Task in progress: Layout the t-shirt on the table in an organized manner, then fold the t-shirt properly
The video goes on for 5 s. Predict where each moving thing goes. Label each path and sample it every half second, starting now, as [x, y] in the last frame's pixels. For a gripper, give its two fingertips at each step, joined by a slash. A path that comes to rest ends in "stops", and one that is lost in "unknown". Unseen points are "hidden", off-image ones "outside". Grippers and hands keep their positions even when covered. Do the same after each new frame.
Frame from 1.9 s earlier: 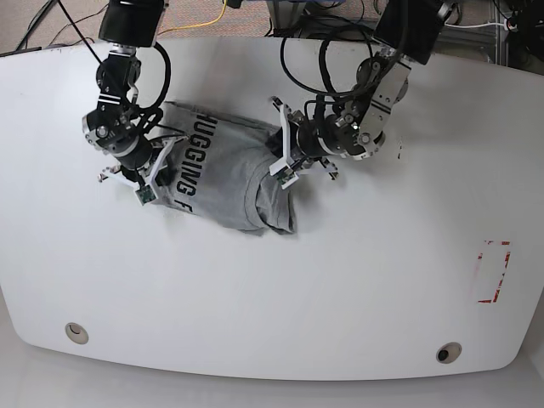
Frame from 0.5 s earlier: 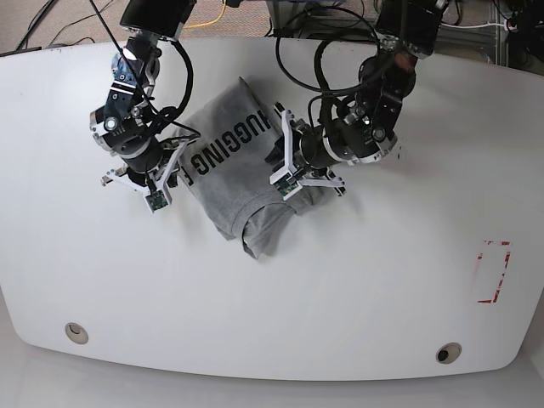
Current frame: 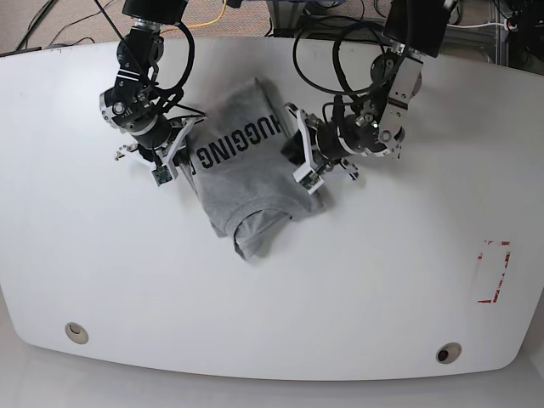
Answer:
grey printed t-shirt: [253, 167] [257, 174] [258, 175] [259, 175] [259, 175] [274, 181] [333, 190] [415, 186] [478, 169] [519, 157] [529, 153]
robot's left gripper: [292, 163]/[287, 158] [362, 192]/[356, 188] [352, 217]/[346, 213] [306, 238]/[299, 233] [255, 230]/[248, 227] [244, 198]/[238, 193] [302, 200]/[298, 196] [397, 200]/[393, 195] [461, 187]/[457, 182] [509, 169]/[505, 165] [522, 172]/[518, 167]
robot's right gripper: [184, 163]/[178, 165] [202, 152]/[196, 154] [204, 149]/[198, 152] [190, 158]/[184, 161] [134, 165]/[127, 166] [124, 164]/[117, 166] stops

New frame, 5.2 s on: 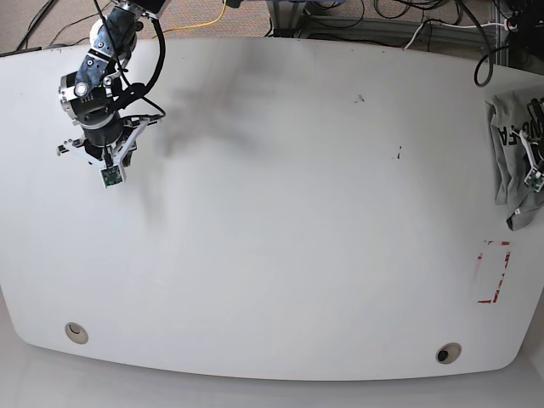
robot's left gripper: [529, 188]/[525, 184] [521, 202]/[515, 199] [490, 147]/[485, 144] [504, 139]/[498, 136] [526, 143]/[521, 139] [484, 190]/[478, 186] [397, 226]/[390, 222] [382, 126]/[375, 122] [377, 21]/[370, 17] outside outside
robot's right gripper: [124, 165]/[117, 167] [123, 166]/[117, 167] [123, 166]/[117, 167] [124, 166]/[117, 168] [123, 166]/[117, 167] [122, 187]/[116, 188] [163, 200]/[157, 203] [167, 122]/[161, 124] [175, 41]/[169, 43] outside outside

